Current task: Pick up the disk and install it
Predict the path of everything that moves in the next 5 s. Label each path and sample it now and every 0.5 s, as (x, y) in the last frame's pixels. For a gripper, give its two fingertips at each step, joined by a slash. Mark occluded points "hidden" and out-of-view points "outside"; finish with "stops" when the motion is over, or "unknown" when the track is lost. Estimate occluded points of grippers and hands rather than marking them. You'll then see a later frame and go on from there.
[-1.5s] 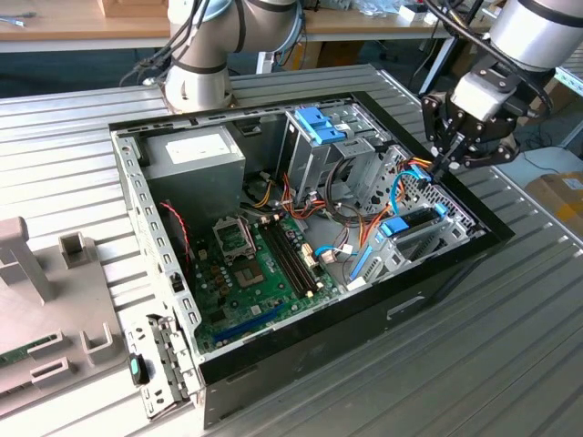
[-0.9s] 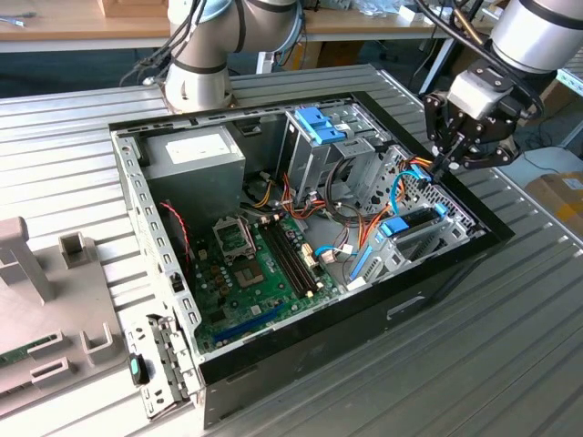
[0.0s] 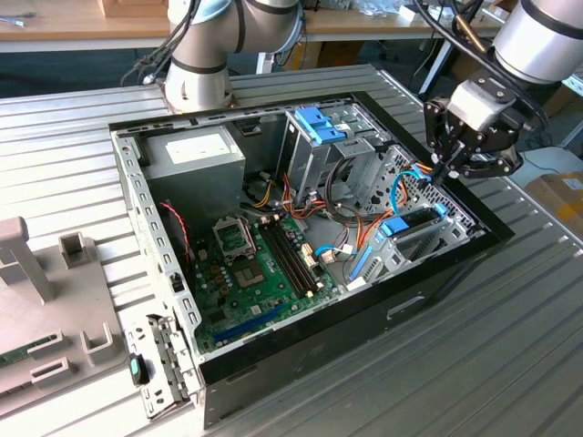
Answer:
black SATA power connector: (435, 178) (431, 181) (430, 186) (431, 191) (430, 196) (429, 198) (427, 201) (425, 203) (424, 205) stops
gripper: (437, 176)/(441, 179) (433, 179)/(437, 182) (432, 182)/(436, 185) (432, 187)/(436, 190) (432, 195)/(436, 198) (430, 195)/(433, 199) (427, 200)/(431, 203) (428, 201)/(432, 204) (427, 203)/(430, 206) stops

